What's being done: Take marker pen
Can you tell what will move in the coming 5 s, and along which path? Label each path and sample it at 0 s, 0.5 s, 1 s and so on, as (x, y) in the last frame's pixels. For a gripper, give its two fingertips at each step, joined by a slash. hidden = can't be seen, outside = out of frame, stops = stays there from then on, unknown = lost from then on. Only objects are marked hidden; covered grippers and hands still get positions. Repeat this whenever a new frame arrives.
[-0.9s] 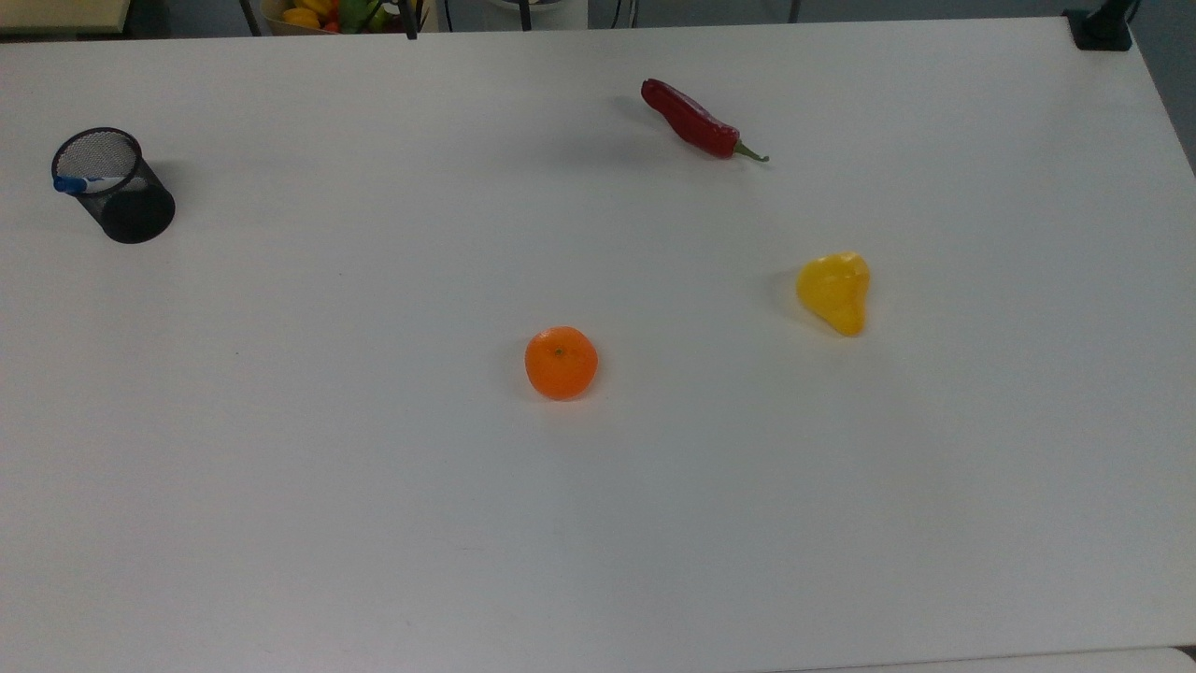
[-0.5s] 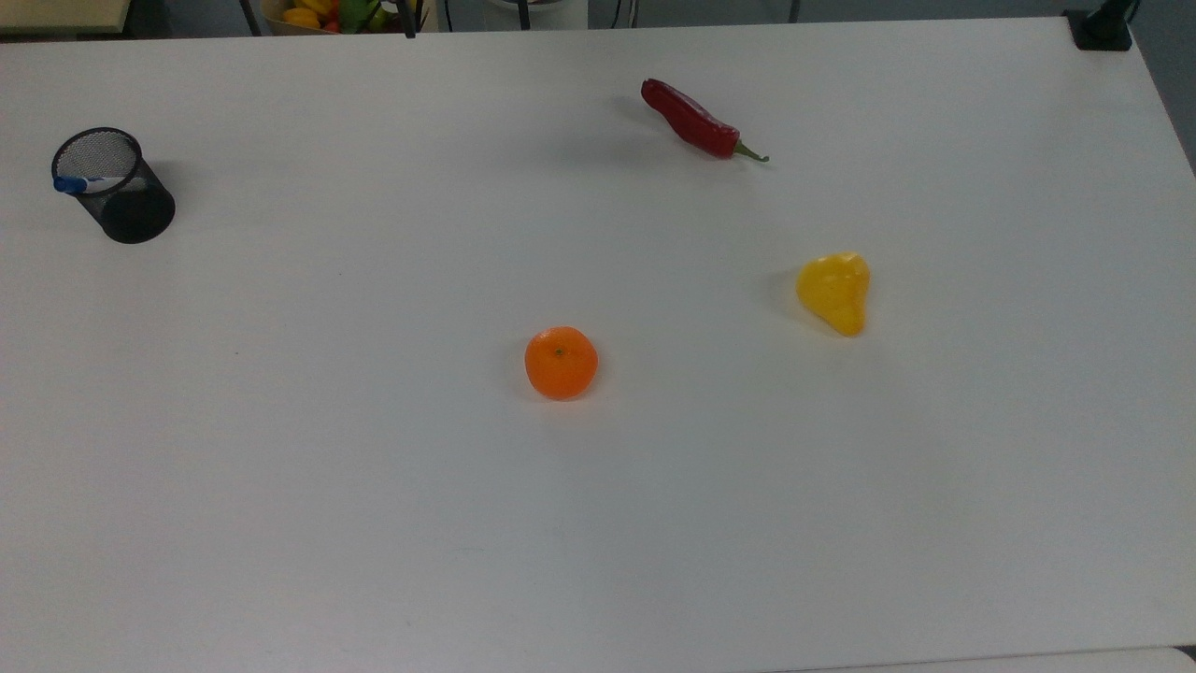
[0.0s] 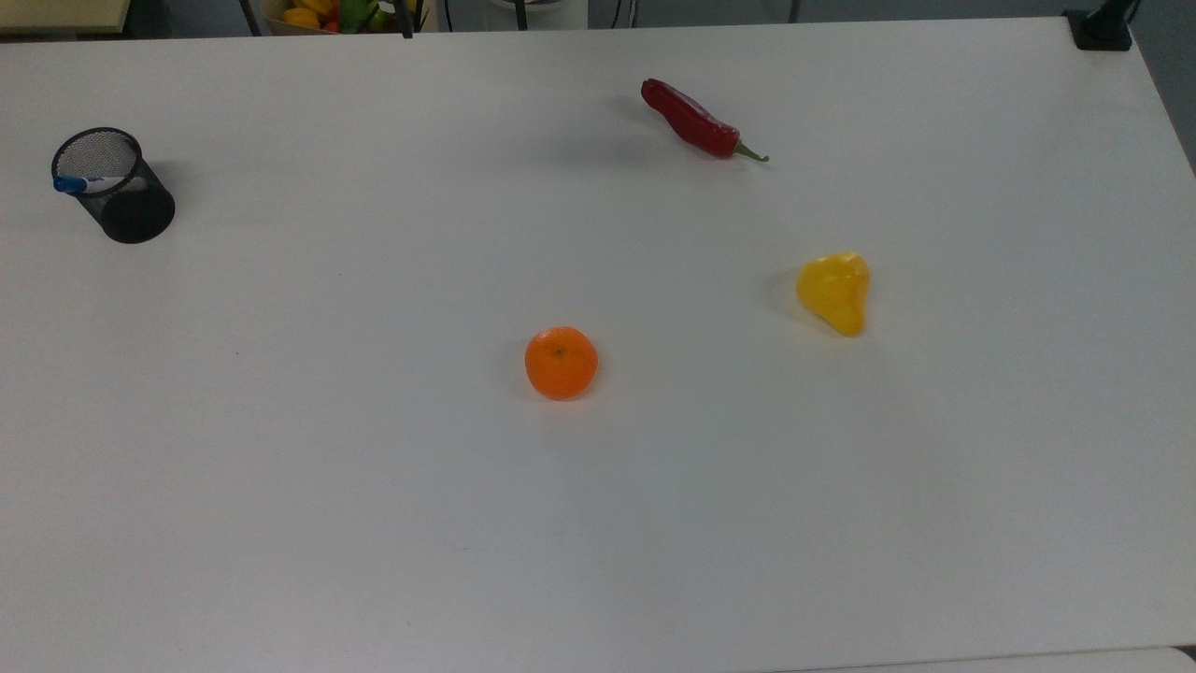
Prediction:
white marker with blue cap: (105, 183) (105, 183) (105, 183) (105, 183) (105, 183) (105, 183) (105, 183) (105, 183) (105, 183) (101, 182) (52, 152)
gripper: (413, 33)/(517, 25) (383, 30)/(487, 26) (273, 32)/(380, 40) (152, 41)/(258, 64) (82, 107)/(170, 138) (47, 121)/(96, 144) (28, 135)/(73, 160) (34, 164)/(77, 190) (46, 179)/(87, 204) (64, 193)/(77, 201) (20, 164)/(34, 173)

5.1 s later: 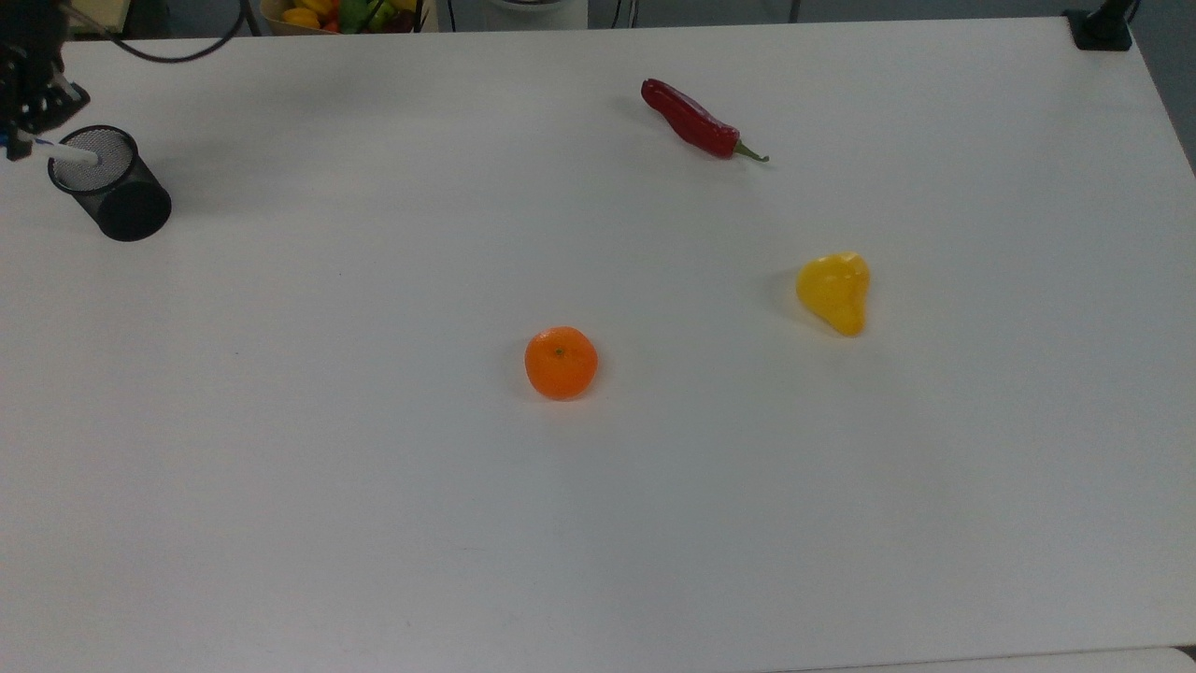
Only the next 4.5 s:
white marker with blue cap: (45, 148) (91, 108) (310, 129) (430, 169) (485, 217) (498, 243) (499, 258) stops
gripper: (6, 152)/(20, 160) (38, 110)/(55, 118) (288, 155)/(305, 158) (429, 213)/(444, 213) (486, 266)/(501, 265) (493, 293)/(517, 290) (464, 293)/(545, 285) (420, 151)/(514, 145) outside outside

